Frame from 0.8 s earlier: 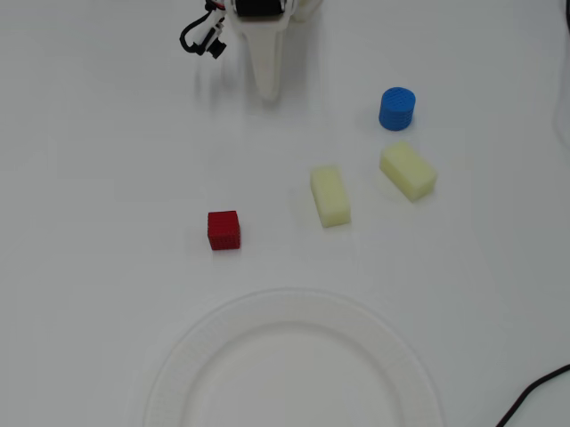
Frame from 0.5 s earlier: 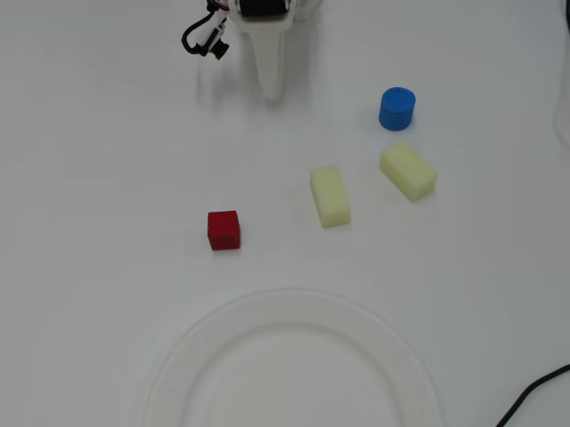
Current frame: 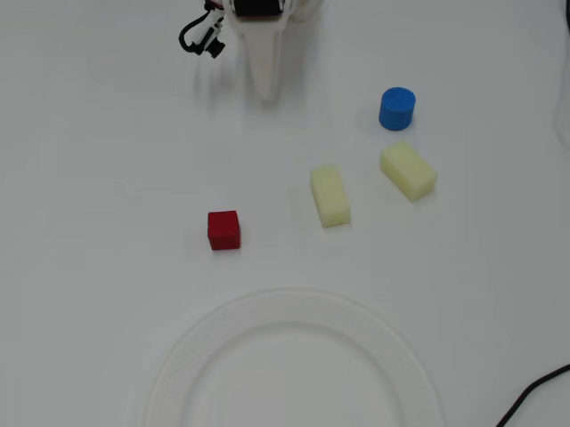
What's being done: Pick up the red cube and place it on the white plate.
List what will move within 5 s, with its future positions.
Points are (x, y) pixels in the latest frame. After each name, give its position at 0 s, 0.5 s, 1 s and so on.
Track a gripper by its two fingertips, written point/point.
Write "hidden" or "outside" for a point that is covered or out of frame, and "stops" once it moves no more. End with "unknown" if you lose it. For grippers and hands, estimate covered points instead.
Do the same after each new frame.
red cube: (224, 230) (224, 230) (224, 230) (224, 230) (224, 219) (224, 207) (246, 235) (273, 273) (300, 311) (302, 377) (301, 391)
white robot gripper: (266, 98)/(268, 101) (247, 141)/(251, 141) (228, 183)/(234, 181) (211, 261)/(221, 223) (209, 247)/(220, 218) (206, 234)/(219, 212) (229, 262)/(240, 240) (259, 300)/(267, 277) (289, 338)/(293, 314) (290, 322)/(293, 296) (271, 147)/(278, 133)

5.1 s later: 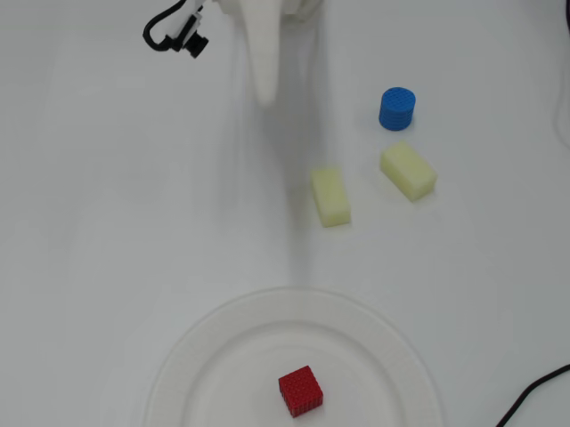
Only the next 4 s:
white robot gripper: (266, 104)/(275, 93) (260, 68)/(266, 93) (249, 96)/(265, 105) (256, 97)/(266, 103) (262, 99)/(266, 102) stops

